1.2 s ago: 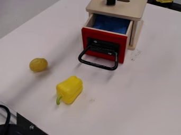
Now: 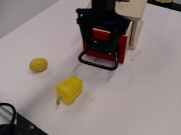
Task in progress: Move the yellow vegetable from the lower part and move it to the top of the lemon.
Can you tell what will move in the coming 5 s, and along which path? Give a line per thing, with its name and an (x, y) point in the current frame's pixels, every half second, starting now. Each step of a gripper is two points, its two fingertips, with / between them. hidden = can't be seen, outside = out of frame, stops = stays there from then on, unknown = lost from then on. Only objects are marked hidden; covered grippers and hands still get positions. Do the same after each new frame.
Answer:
yellow bell pepper: (70, 90) (67, 90) (65, 89) (65, 81) (66, 68) (86, 36) (86, 24) (71, 35) (62, 44) (60, 49) (59, 50)
black robot gripper: (88, 46)/(111, 52) (74, 63)/(96, 70) (60, 79)/(81, 89) (55, 78)/(76, 88) (56, 64)/(79, 76) (76, 37)/(96, 45) (77, 26)/(98, 30) (63, 37)/(82, 40) (53, 45)/(72, 48) (52, 49)/(70, 52) (50, 50)/(69, 53)

